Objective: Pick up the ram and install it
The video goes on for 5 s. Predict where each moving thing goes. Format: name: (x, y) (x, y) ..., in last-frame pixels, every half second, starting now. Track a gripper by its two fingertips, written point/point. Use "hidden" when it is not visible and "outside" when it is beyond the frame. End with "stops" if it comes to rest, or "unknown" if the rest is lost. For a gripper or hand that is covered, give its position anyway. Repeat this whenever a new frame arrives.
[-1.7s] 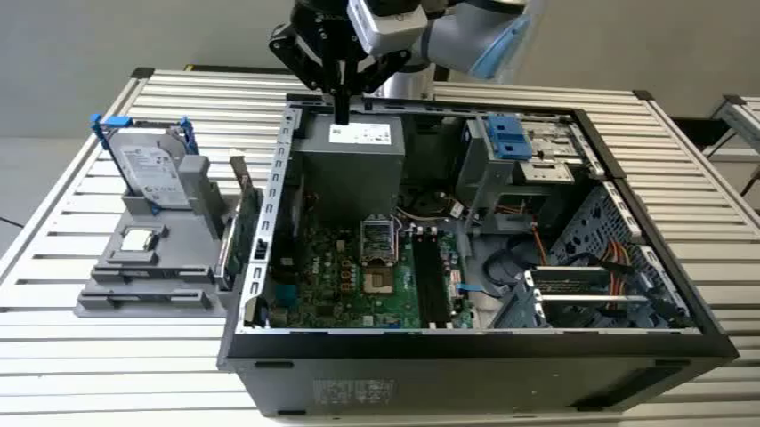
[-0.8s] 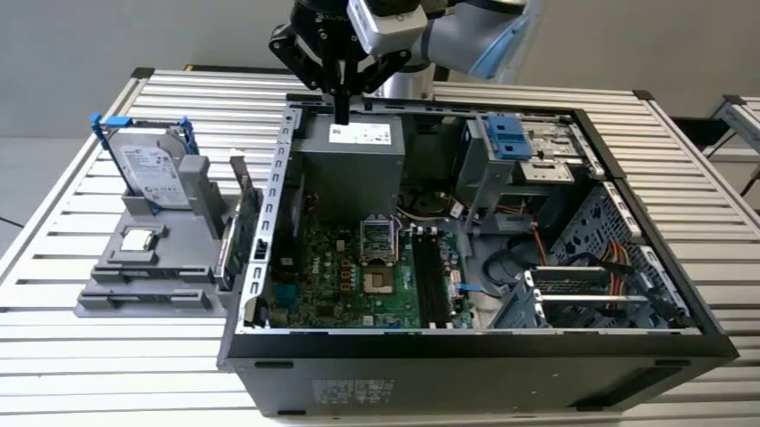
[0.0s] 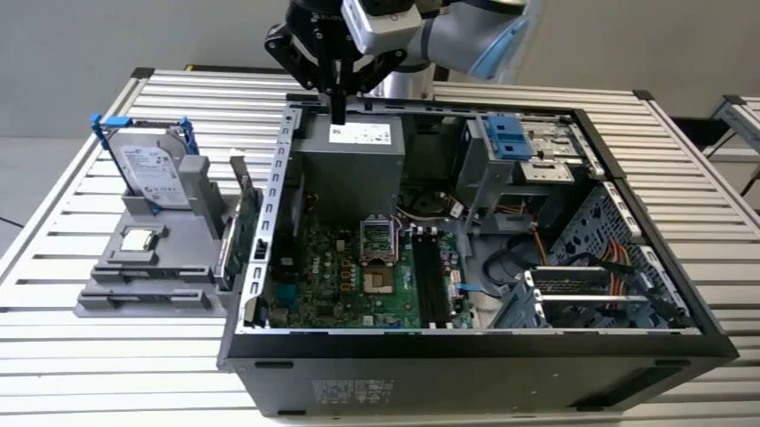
gripper: (341, 120)/(341, 120) (335, 120)/(335, 120) (328, 120)/(328, 120) (323, 119)/(323, 119) (318, 119)/(318, 119) (315, 119)/(315, 119) (310, 119)/(310, 119) (305, 119)/(305, 119) (299, 119)/(299, 119) (294, 118)/(294, 118) (288, 118)/(288, 118)

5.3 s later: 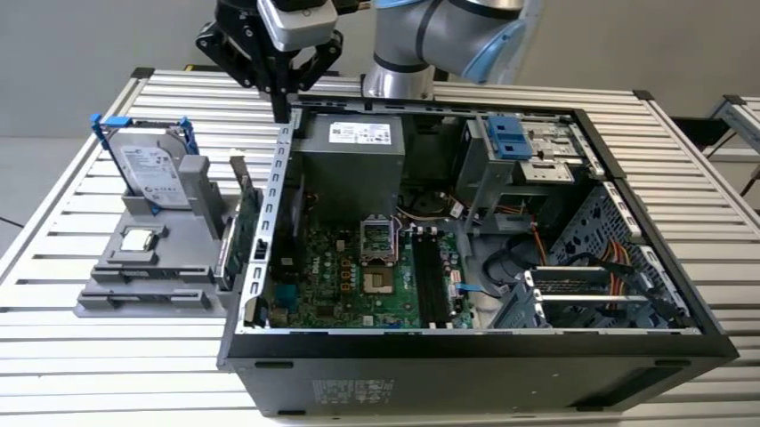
gripper: (286, 118)/(286, 118) (280, 118)/(280, 118) (274, 118)/(274, 118) (268, 118)/(268, 118) (262, 118)/(262, 118) (257, 117)/(257, 117) (251, 117)/(251, 117) (246, 117)/(246, 117) (241, 117)/(241, 117) (235, 117)/(235, 117) (230, 117)/(230, 117)

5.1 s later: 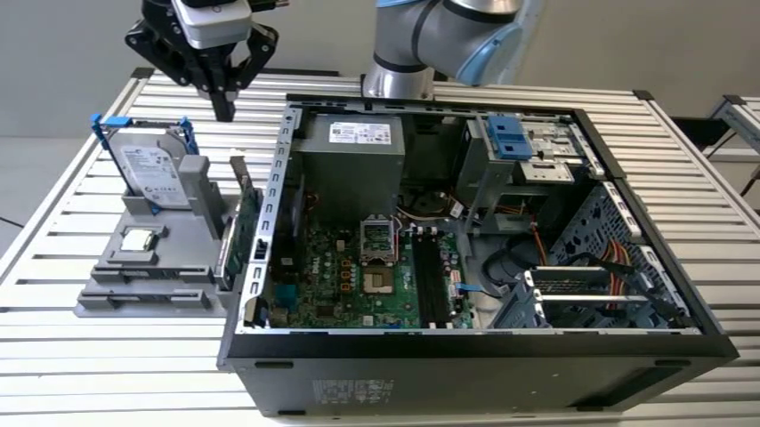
gripper: (229, 117)/(229, 117) (221, 117)/(221, 117) (215, 116)/(215, 116) (210, 116)/(210, 116) (205, 116)/(205, 116) (201, 116)/(201, 116) (197, 116)/(197, 116) (192, 116)/(192, 116) (188, 116)/(188, 116) (183, 116)/(183, 116) (177, 116)/(177, 116)

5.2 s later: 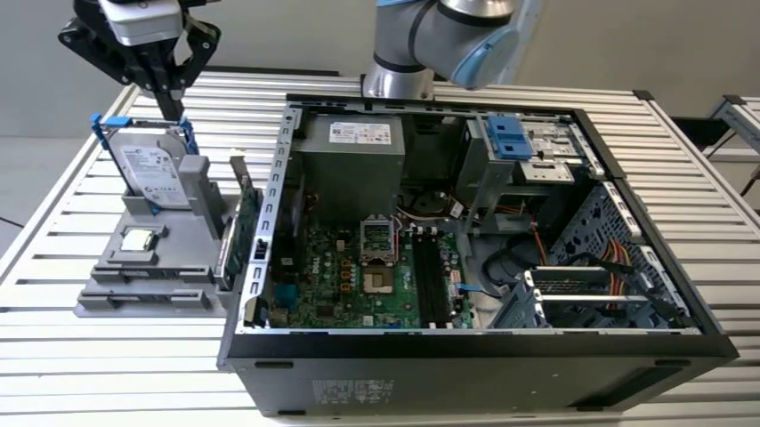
gripper: (176, 116)/(176, 116) (171, 115)/(171, 115) (167, 115)/(167, 115) (164, 115)/(164, 115) (160, 115)/(160, 115) (153, 115)/(153, 115) (145, 115)/(145, 115) (138, 115)/(138, 115) (133, 115)/(133, 115) stops

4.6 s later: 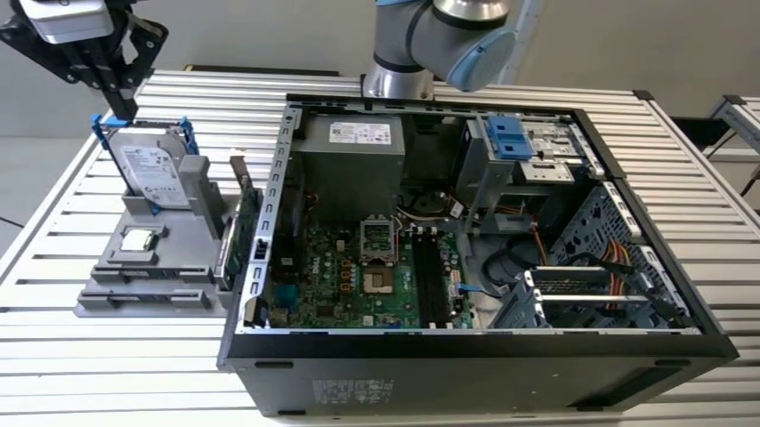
gripper: (129, 115)/(129, 115) (126, 115)/(126, 115) (123, 115)/(123, 115) (120, 115)/(120, 115) (117, 115)/(117, 115) (115, 115)/(115, 115) (113, 114)/(113, 114) (111, 114)/(111, 114) (111, 115)/(111, 115) (110, 116)/(110, 116) (107, 120)/(107, 120)

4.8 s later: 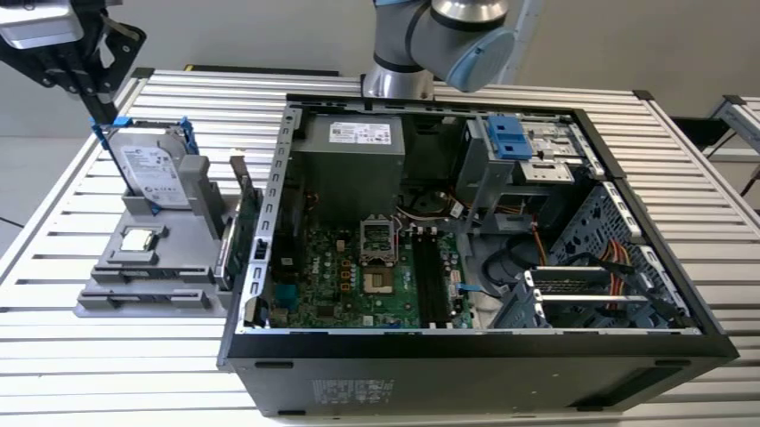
gripper: (108, 119)/(108, 119) (106, 122)/(106, 122) (104, 126)/(104, 126) (101, 130)/(101, 130) (99, 133)/(99, 133) (97, 137)/(97, 137) (95, 139)/(95, 139) (93, 142)/(93, 142) (92, 144)/(92, 144) stops

